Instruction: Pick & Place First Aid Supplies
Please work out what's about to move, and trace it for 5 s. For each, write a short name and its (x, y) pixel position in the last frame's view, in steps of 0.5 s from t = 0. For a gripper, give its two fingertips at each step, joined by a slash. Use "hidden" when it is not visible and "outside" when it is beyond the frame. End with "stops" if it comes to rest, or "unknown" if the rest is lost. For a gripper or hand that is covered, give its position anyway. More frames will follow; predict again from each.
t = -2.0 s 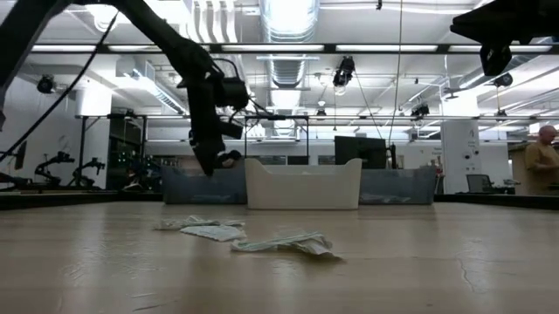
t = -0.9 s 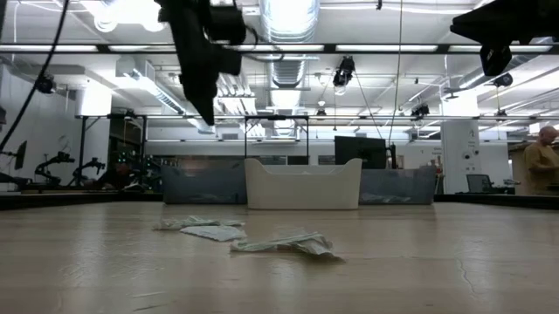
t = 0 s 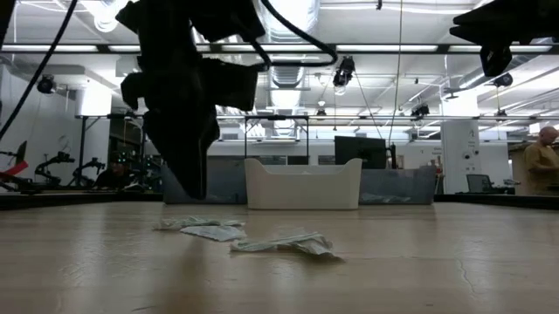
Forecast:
small white bandage packet: (208, 222) (203, 222) (197, 211) (194, 213) (191, 215) (189, 215) (188, 206) (195, 178) (201, 150) (204, 153) (206, 185)
robot's left gripper: (208, 190)/(204, 189) (203, 212)/(199, 214) (188, 223)/(185, 230) (188, 184)/(187, 189) (203, 197)/(201, 203) (192, 222)/(188, 230) (186, 237)/(185, 240) (188, 206)/(188, 206) (201, 114)/(201, 114) (204, 152)/(204, 152) (215, 175)/(215, 177)

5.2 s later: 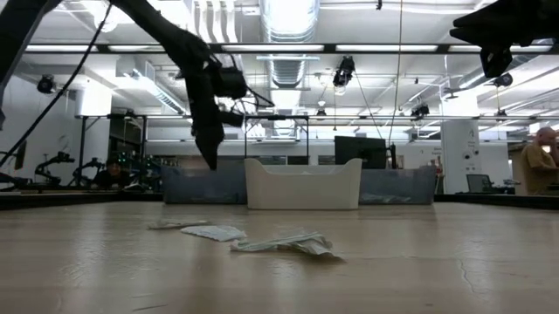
thin white bandage packet: (180, 225) (180, 225) (180, 225) (180, 225) (178, 224) (173, 222) (167, 220) (164, 216) (183, 164) (205, 125) (217, 177)
robot's left gripper: (216, 167)/(217, 169) (217, 99)/(217, 92) (219, 87)/(220, 76) (197, 176)/(201, 173) (177, 223)/(180, 226) (170, 208)/(173, 212) (179, 213)/(184, 216) (158, 248)/(158, 249) (191, 143)/(191, 143) (213, 115)/(213, 115) (222, 172)/(222, 172)

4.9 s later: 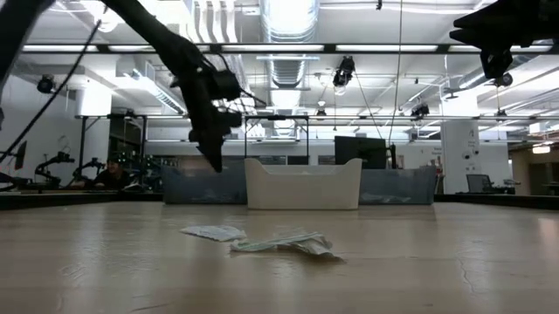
thin white bandage packet: (216, 172) (222, 195) (222, 196) (222, 197) hidden hidden hidden (222, 197) stops
white printed bandage packet: (213, 232) (213, 232) (213, 232) (213, 232) (213, 232) (213, 233) (225, 229) (206, 141) (203, 154) (199, 166) (198, 182)
robot's left gripper: (219, 164)/(219, 164) (228, 168)/(229, 170) (237, 106)/(237, 102) (246, 69)/(239, 63) (246, 159)/(230, 156) (236, 225)/(218, 230) (223, 245)/(219, 247) (214, 156)/(214, 156) (212, 68)/(212, 68) (207, 139)/(207, 139) (201, 182)/(201, 182)

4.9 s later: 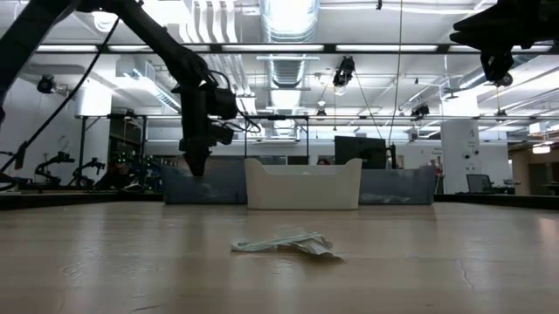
white printed bandage packet: (197, 179) (201, 194) stops
crumpled white bandage packet: (285, 243) (285, 243) (285, 243) (285, 243) (285, 243) (285, 243) (286, 242) (222, 246) (183, 248) stops
robot's left gripper: (200, 179)/(200, 179) (204, 176)/(205, 177) (230, 97)/(231, 93) (255, 24)/(253, 10) (263, 117)/(254, 102) (270, 199)/(263, 198) (260, 254)/(255, 261) (216, 229)/(216, 229) (201, 64)/(201, 64) (221, 82)/(221, 82) (212, 144)/(212, 144)

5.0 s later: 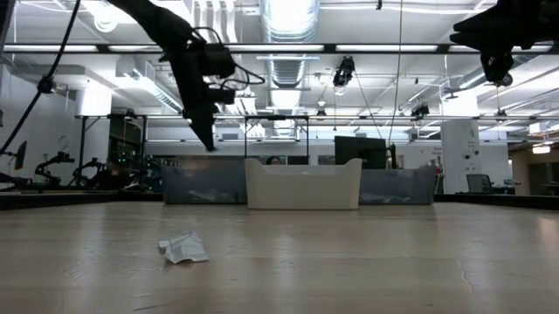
crumpled white bandage packet: (183, 248) (183, 248) (183, 248) (183, 248) (183, 248) (183, 248) (169, 247) (184, 239) (187, 211) (190, 193) (192, 178)
robot's left gripper: (212, 144)/(212, 144) (210, 178)/(210, 178) (204, 159)/(205, 160) (211, 68)/(201, 60) (237, 101)/(211, 94) (223, 209)/(196, 216) (186, 242)/(154, 250) (159, 281)/(158, 282) (196, 212)/(196, 212) (211, 139)/(210, 139) (215, 96)/(215, 96)

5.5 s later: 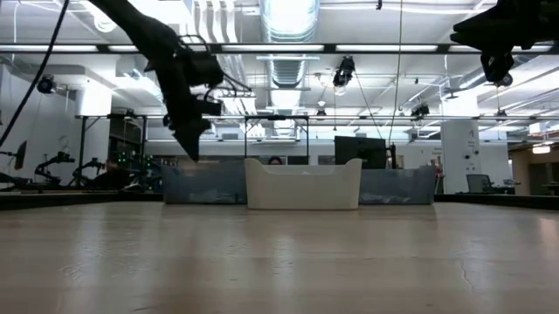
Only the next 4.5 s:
crumpled white bandage packet: (195, 162) (199, 181) (208, 191) stops
robot's left gripper: (199, 153)/(199, 153) (204, 179)/(204, 179) (216, 149)/(222, 148) (220, 25)/(222, 9) (162, 9)/outside (159, 43)/(155, 26) (133, 59)/(124, 44) (135, 84)/(129, 73) stops
robot's right gripper: (452, 33)/(450, 39) (453, 32)/(450, 40) (453, 32)/(450, 40) (453, 33)/(450, 39) (456, 27)/(452, 37) (467, 15)/(462, 22) (452, 39)/(448, 48) (448, 51)/(445, 57) (445, 58)/(441, 64) (444, 63)/(441, 69)

